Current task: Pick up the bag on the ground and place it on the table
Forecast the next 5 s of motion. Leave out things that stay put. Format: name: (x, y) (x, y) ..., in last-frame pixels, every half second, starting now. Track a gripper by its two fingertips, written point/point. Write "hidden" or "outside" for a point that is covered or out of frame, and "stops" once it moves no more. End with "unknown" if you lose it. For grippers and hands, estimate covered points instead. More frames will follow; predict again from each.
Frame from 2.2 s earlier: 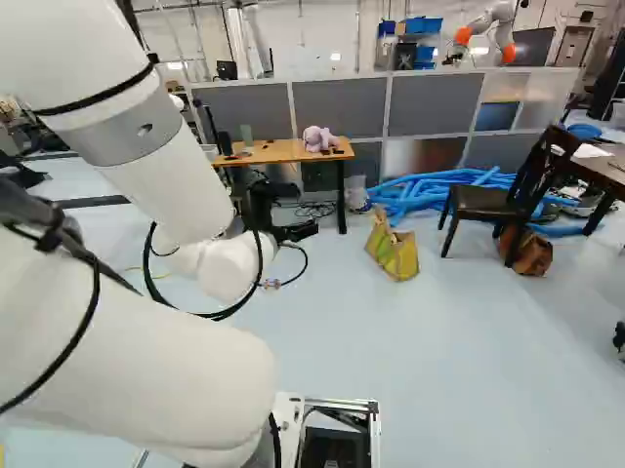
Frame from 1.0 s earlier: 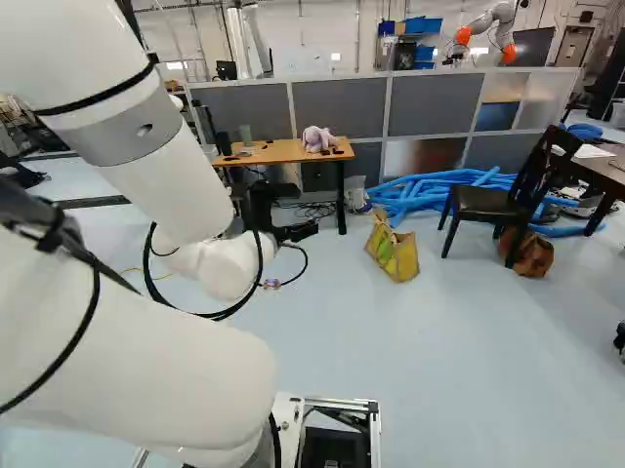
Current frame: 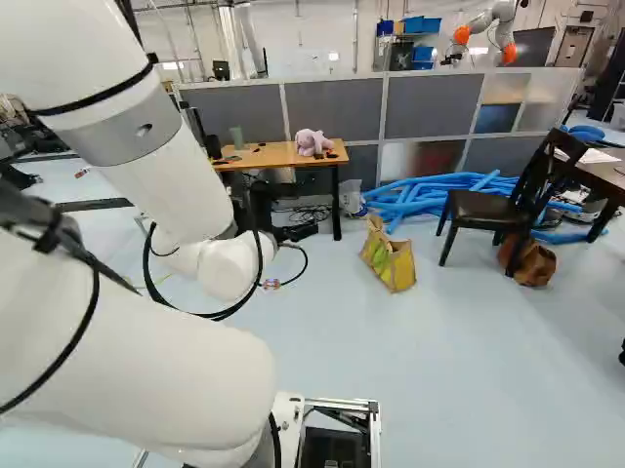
tan and yellow tote bag: (389, 258) (367, 261) (345, 270) (334, 285) (330, 302) (326, 323) (325, 330) (324, 335) stops
black two-finger gripper: (232, 192)/(295, 191) (232, 192)/(295, 191) (232, 192)/(295, 191) (232, 192)/(295, 191) (232, 192)/(295, 191) (232, 192)/(295, 191) (236, 189)/(297, 188) (240, 186)/(300, 185) (248, 187)/(306, 185) (257, 191)/(312, 189) (263, 196)/(317, 195)

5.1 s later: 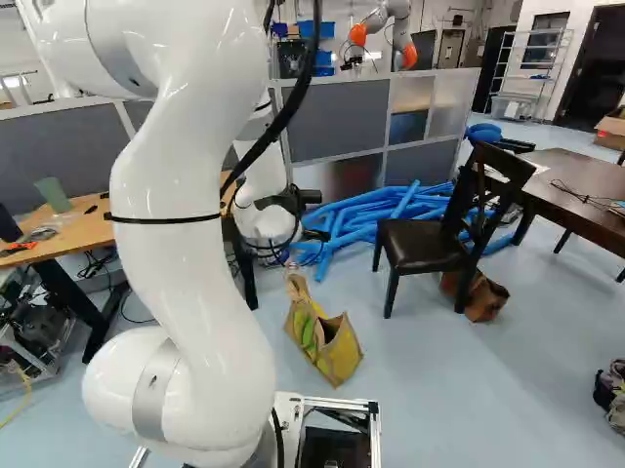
black two-finger gripper: (265, 197)/(317, 196) (270, 202)/(320, 200) (271, 208)/(318, 206) (272, 222)/(315, 216) (275, 245)/(314, 238) (281, 270)/(317, 262) (286, 288)/(320, 278) (288, 299)/(321, 289) (290, 306)/(321, 296) (291, 311)/(321, 301) (292, 316)/(320, 306)

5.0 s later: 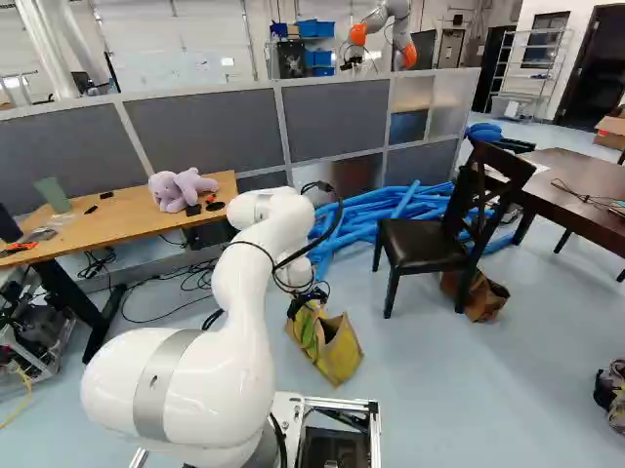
tan and yellow tote bag: (323, 339) (323, 340) (323, 341) (320, 340) (316, 337) (316, 332) (315, 328) (314, 322) (312, 316) (310, 311) (308, 304)
black two-finger gripper: (292, 316)/(320, 306) (298, 317)/(315, 312) (304, 317)/(311, 315) (303, 314)/(310, 312) (303, 310)/(310, 308) (303, 304)/(310, 302) (302, 298)/(309, 296) (301, 291)/(307, 289) (298, 285)/(305, 283) (297, 278)/(304, 276) (295, 271)/(302, 269)

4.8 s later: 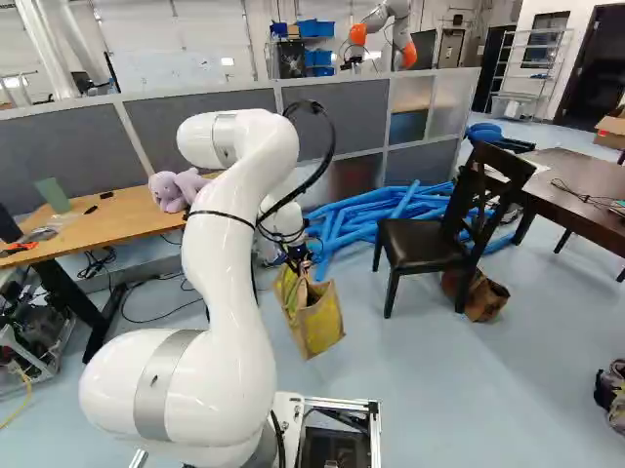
tan and yellow tote bag: (309, 307) (307, 300) (307, 294) (307, 289) (307, 284) (307, 280) (309, 276) (311, 272) (311, 266) (304, 263) (297, 260)
black two-finger gripper: (296, 274)/(303, 272) (295, 267)/(302, 265) (294, 261)/(301, 259) (293, 255)/(300, 253) (292, 249)/(299, 247) (291, 243)/(298, 241) (291, 237)/(298, 235) (292, 231)/(299, 229) (290, 224)/(298, 222) (287, 217)/(296, 215) (280, 209)/(291, 207)

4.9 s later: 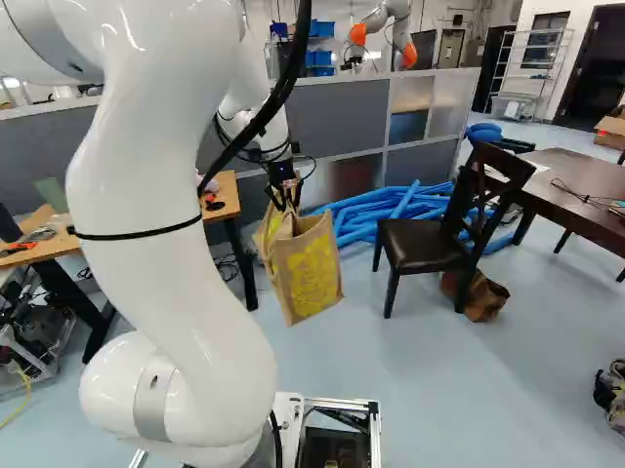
tan and yellow tote bag: (299, 260) (292, 256) (292, 245) (291, 237) (289, 228) (289, 216) (289, 206) (291, 204) (294, 201) (285, 206) (291, 205)
black two-finger gripper: (281, 211)/(292, 209) (276, 203)/(289, 201) (273, 191)/(287, 189) (271, 180)/(286, 178) (269, 168)/(284, 167) (266, 156)/(282, 154) (265, 146)/(281, 144) stops

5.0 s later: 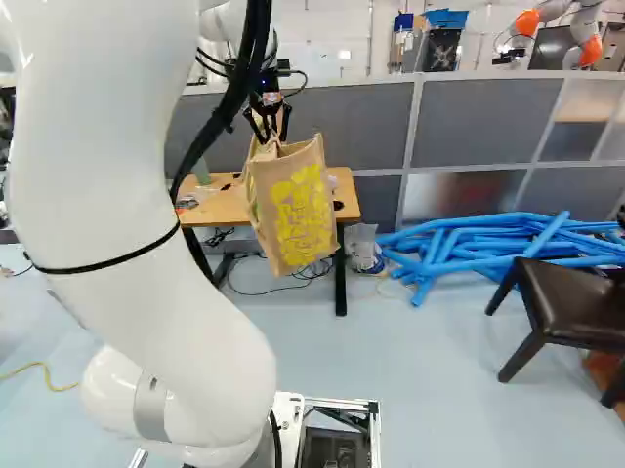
tan and yellow tote bag: (291, 205) (288, 204) (285, 204) (282, 204) (283, 205) (285, 205) (287, 203) (284, 198) (277, 195) (274, 191) (274, 189)

